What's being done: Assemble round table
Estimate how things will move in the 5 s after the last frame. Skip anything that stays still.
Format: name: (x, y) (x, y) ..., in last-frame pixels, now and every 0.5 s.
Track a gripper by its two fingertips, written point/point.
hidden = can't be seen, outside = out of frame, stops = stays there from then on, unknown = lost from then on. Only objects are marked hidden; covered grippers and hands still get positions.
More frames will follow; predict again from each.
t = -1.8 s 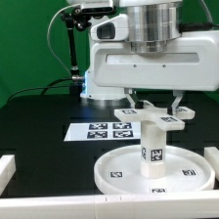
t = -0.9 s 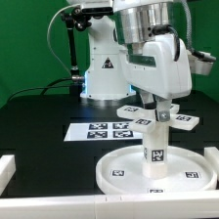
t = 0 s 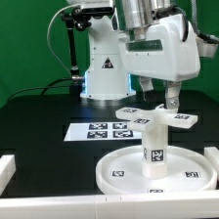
gripper: (152, 102)/(172, 107) (148, 106)/(187, 106) (142, 108)/(184, 103) (140, 111)/(174, 102) (143, 112)/(158, 101) (145, 114)/(146, 103) (155, 114)/(142, 104) (165, 116)/(150, 105) (161, 121)/(148, 109) (160, 123)/(147, 110) (157, 124)/(147, 113)

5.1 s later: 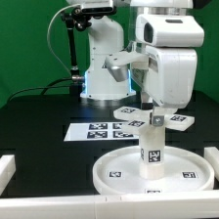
gripper: (156, 123)/(148, 114) (151, 123)/(150, 114) (146, 121)/(162, 116) (143, 120)/(165, 117) (142, 118)/(170, 118) (144, 117)/(170, 119) (149, 116)/(164, 121) (154, 116)/(159, 122) (158, 116)/(153, 123) (161, 116)/(150, 123) (166, 97)/(154, 105)

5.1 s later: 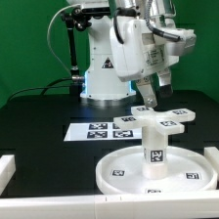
gripper: (165, 98)/(155, 106) (158, 100)/(170, 106) (152, 102)/(182, 102) (145, 103)/(187, 99) (148, 104)/(190, 97) (147, 109)/(180, 99) (148, 112)/(170, 101) (148, 118)/(163, 106) (146, 123)/(160, 111) (147, 125)/(159, 115) (148, 124)/(159, 116)

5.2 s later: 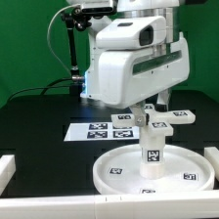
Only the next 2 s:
gripper: (145, 124)/(160, 115) (143, 123)/(166, 117) (140, 121)/(168, 118) (135, 119)/(172, 118) (136, 95)/(178, 91)

